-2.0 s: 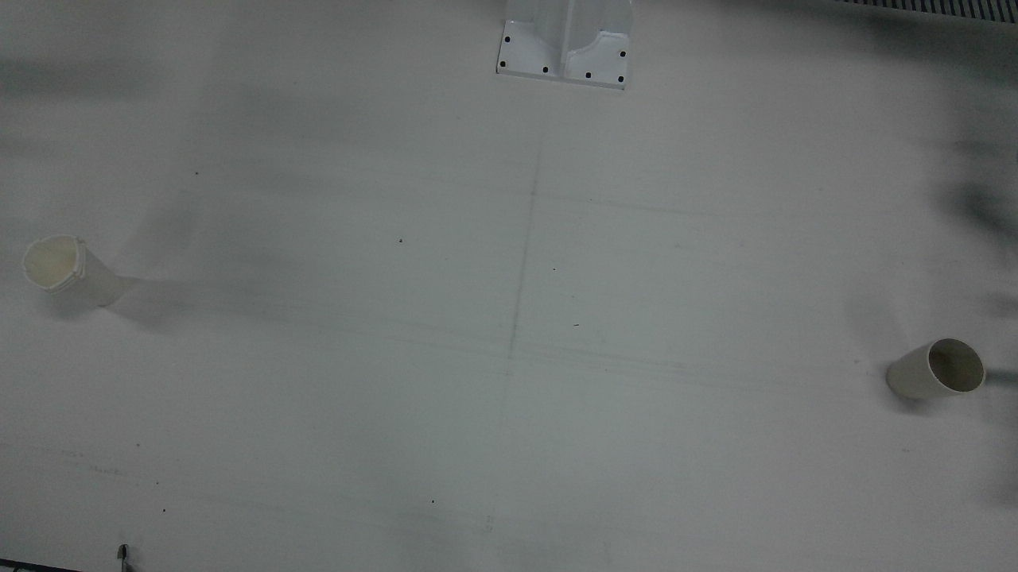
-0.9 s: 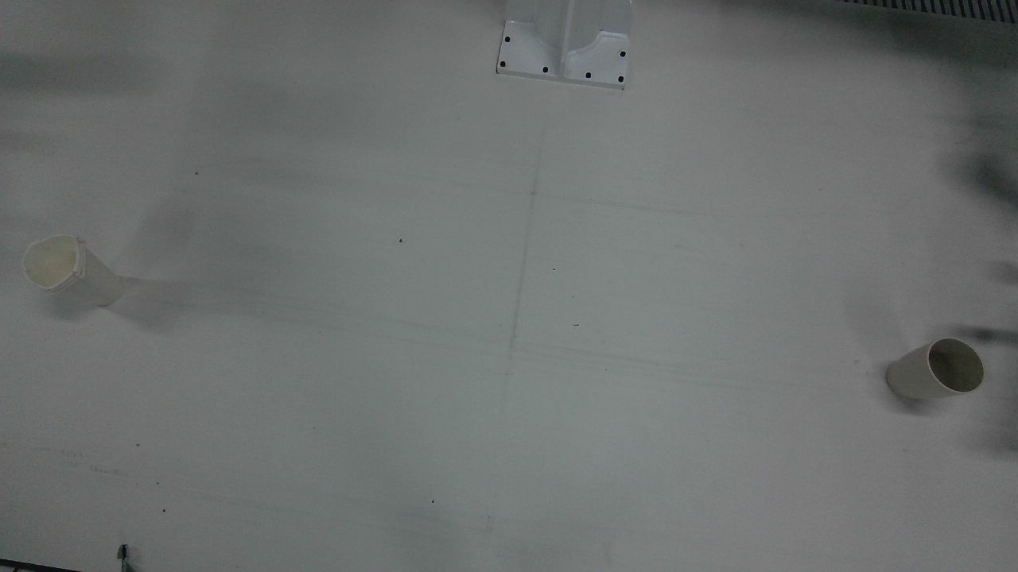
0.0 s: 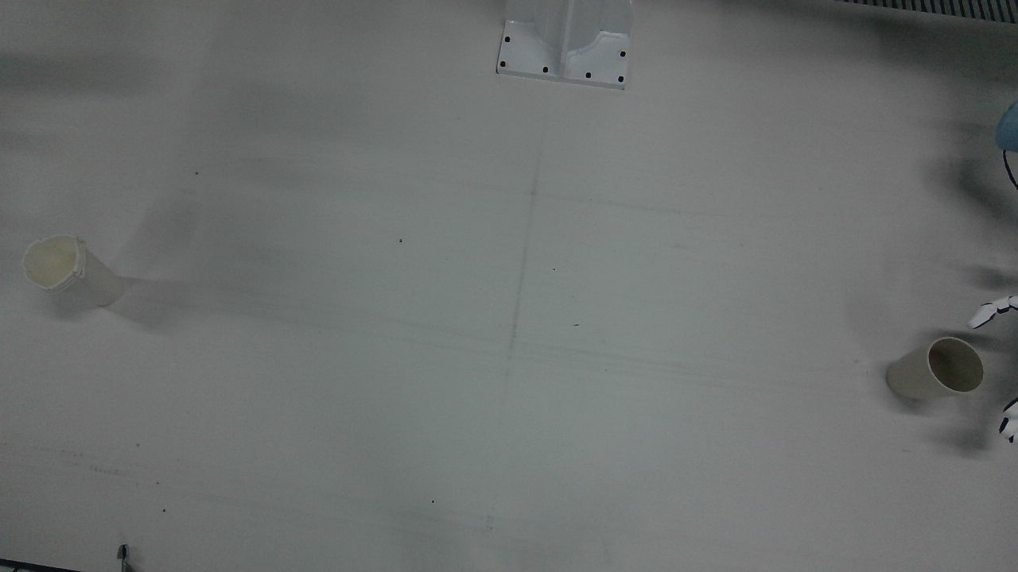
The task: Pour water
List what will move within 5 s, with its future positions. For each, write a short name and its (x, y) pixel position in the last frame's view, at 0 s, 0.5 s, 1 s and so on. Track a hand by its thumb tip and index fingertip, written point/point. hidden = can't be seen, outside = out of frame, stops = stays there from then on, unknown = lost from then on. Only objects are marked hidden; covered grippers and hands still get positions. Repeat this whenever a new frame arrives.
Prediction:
round beige cup: (935, 370) (935, 370) (934, 370) (934, 370) (928, 369) (922, 369) (921, 360) (922, 353) (925, 351) (927, 341) (926, 315)
right robot hand: (970, 326)/(1000, 429) (953, 328)/(982, 430) (935, 330)/(963, 431) (917, 332)/(944, 432) (908, 335)/(923, 423) (898, 338)/(902, 413) (895, 327)/(894, 398) (894, 320)/(892, 388) (894, 322)/(894, 384) (893, 314)/(894, 374) (890, 286)/(891, 350)

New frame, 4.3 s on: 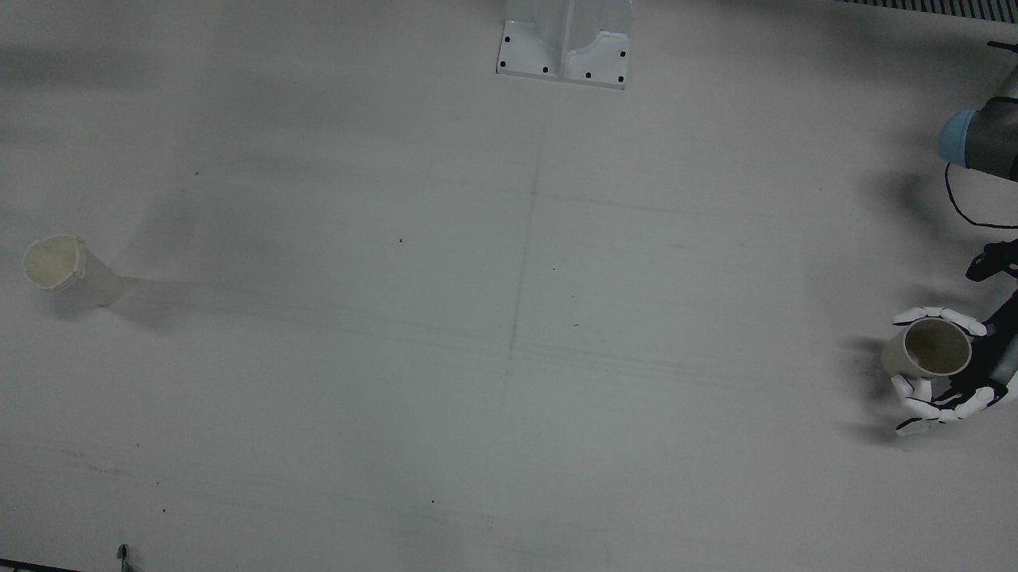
crumpled white paper cup: (72, 270) (72, 270) (72, 270) (72, 270) (72, 270) (72, 270) (89, 269) (111, 269) (156, 186) (203, 100) (220, 103)
round beige cup: (927, 350) (926, 323) (925, 297) (926, 280) (929, 278) (933, 275) (937, 273) (940, 270) (847, 264) (750, 257) (722, 254)
left robot hand: outside outside outside outside outside (78, 238)/(30, 310) (110, 255)/(77, 300) (148, 274)/(133, 288) (211, 227)/(183, 214) (276, 177)/(233, 138) (284, 179)/(245, 140)
right robot hand: (894, 323)/(896, 381) (891, 295)/(892, 358) (888, 267)/(888, 335) (887, 251)/(886, 319) (889, 249)/(885, 315) (890, 248)/(885, 311) (894, 245)/(888, 307) (897, 242)/(892, 304) (808, 234)/(797, 301) (715, 227)/(698, 299) (687, 224)/(670, 295)

